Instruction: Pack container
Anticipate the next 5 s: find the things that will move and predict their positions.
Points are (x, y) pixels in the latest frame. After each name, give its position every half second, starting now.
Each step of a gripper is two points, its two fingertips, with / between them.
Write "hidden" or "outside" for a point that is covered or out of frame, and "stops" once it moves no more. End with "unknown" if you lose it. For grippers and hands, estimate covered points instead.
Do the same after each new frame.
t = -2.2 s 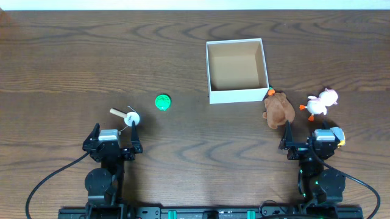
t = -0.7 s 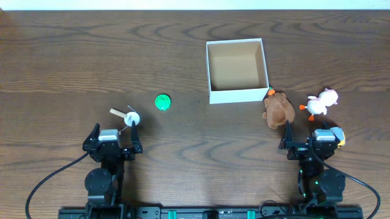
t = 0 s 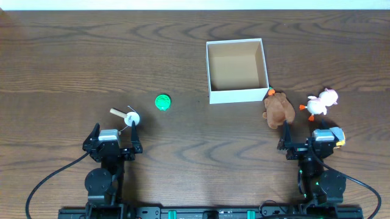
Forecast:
white cardboard box: (237, 71) (237, 71) (237, 71) (237, 71) (237, 71) (233, 83) (228, 98) (227, 104) (227, 104) (223, 105) (216, 106)
robot's left gripper: (101, 121)/(135, 122) (105, 121)/(138, 122) (106, 116)/(139, 115) (108, 113)/(140, 112) stops
robot's right gripper: (285, 122)/(318, 120) (282, 118)/(314, 114) (274, 96)/(305, 90) (269, 61)/(269, 61) (239, 76)/(239, 76) (224, 99)/(224, 99) (217, 120)/(217, 120) (217, 114)/(217, 114) (261, 77)/(261, 77) (260, 98)/(260, 98) (246, 101)/(247, 100)

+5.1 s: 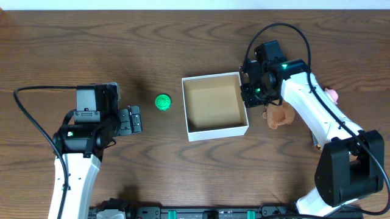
white cardboard box: (215, 106) (212, 108) (207, 110) (204, 111) stops
brown capybara plush: (278, 109) (278, 109) (278, 109) (278, 109) (278, 109) (278, 109) (277, 109) (262, 102) (226, 95) (219, 94) (219, 94)
robot's right gripper: (245, 101)/(246, 101) (242, 101)/(243, 101) (240, 110)/(241, 109) (237, 108)/(238, 108) (266, 88)/(295, 89) (269, 111)/(298, 112) (278, 112)/(281, 112) (255, 94)/(259, 94) (224, 97)/(227, 96) (216, 102)/(226, 101) (209, 101)/(229, 98)

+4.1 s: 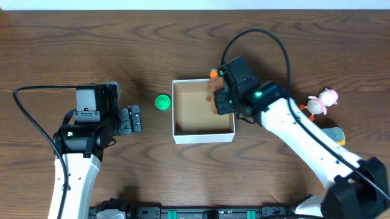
brown capybara plush: (219, 94) (219, 94) (219, 94) (212, 101) (200, 110) (193, 115) stops
grey and yellow toy truck: (328, 138) hidden hidden hidden hidden (328, 138) (328, 138) (328, 138) (328, 138) (325, 135) (321, 130)
robot's right gripper: (220, 101)/(224, 100) (212, 103)/(229, 101) (209, 100)/(229, 98) (241, 81)/(272, 82) (275, 88)/(307, 96) (305, 101)/(337, 113) (326, 121)/(351, 144) (320, 125)/(336, 151) (321, 126)/(336, 149) (323, 133)/(332, 146) (323, 133)/(331, 145)

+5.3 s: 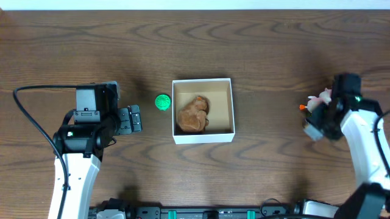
grey and yellow toy truck: (319, 127) (255, 101) (216, 91) (214, 102) (218, 102) (219, 102) (219, 102) (219, 102) (219, 102) hidden hidden
pink and white toy duck: (320, 103) (320, 103) (320, 103) (320, 103) (320, 103) (320, 103) (320, 103) (320, 104) (270, 68) (205, 79) (187, 96)
robot's right gripper: (312, 117)/(324, 126) (234, 88)/(248, 88) (214, 100)/(228, 98) (210, 101)/(233, 98) (239, 83)/(271, 85) (324, 82)/(348, 104) (308, 101)/(329, 119) (314, 112)/(314, 112) (271, 75)/(272, 75) (207, 93)/(209, 92) (189, 111)/(208, 95)

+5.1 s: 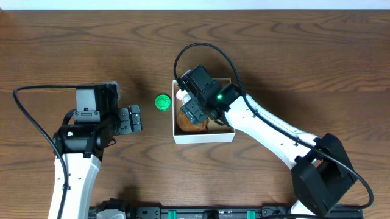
round green toy: (163, 102) (163, 102) (163, 102) (163, 102) (162, 101) hidden hidden hidden hidden (194, 86) hidden
robot's left gripper: (108, 113)/(140, 111) (118, 107)/(149, 107) (137, 75)/(166, 80) (141, 87)/(168, 87) (144, 97)/(169, 96) (151, 99)/(176, 100) (154, 98)/(172, 99) (157, 97)/(169, 97) (156, 87)/(169, 88) (190, 89)/(203, 94) (194, 92)/(220, 106)
robot's right gripper: (190, 111)/(210, 94) (250, 76)/(286, 77) (299, 87)/(332, 102) (298, 89)/(331, 103) (295, 91)/(328, 104) stops

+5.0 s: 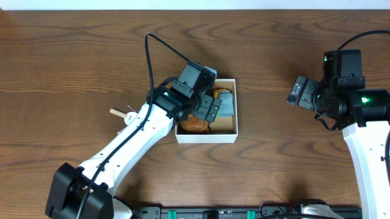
robot's left gripper: (194, 92)/(220, 106) (189, 93)/(216, 106) (194, 94)/(213, 106) (193, 101)/(212, 112) (178, 84)/(206, 99) (83, 100)/(115, 87) (100, 111)/(121, 91) (112, 116)/(130, 97) (114, 115)/(127, 101) (117, 113)/(123, 107) (120, 111)/(122, 109)

